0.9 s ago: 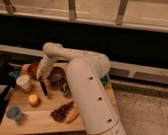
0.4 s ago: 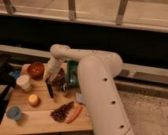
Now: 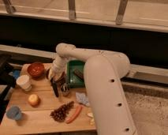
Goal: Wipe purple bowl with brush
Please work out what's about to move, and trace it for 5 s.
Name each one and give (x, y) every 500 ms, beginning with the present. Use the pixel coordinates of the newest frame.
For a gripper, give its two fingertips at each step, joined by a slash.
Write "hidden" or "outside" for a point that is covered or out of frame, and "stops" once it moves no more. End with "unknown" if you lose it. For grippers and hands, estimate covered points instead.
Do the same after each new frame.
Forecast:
black-handled brush: (55, 89) (48, 85) (49, 87) (55, 87) (52, 84) (50, 83) (53, 84) (56, 85) (50, 82) (52, 83) (58, 86)
robot's right gripper: (54, 79)/(55, 79) (47, 76)/(48, 76) (48, 77)/(49, 77) (56, 78)/(57, 78) (52, 75)/(53, 75) (44, 74)/(45, 74) (50, 78)/(51, 78) (56, 76)/(57, 77) (49, 72)/(50, 72) (49, 75)/(50, 75) (57, 78)/(58, 78)

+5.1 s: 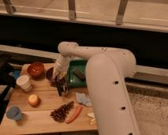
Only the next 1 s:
black-handled brush: (59, 87) (55, 86) (51, 85)
robot's right gripper: (58, 77)/(59, 77) (53, 74)/(54, 74) (49, 75)/(50, 75)

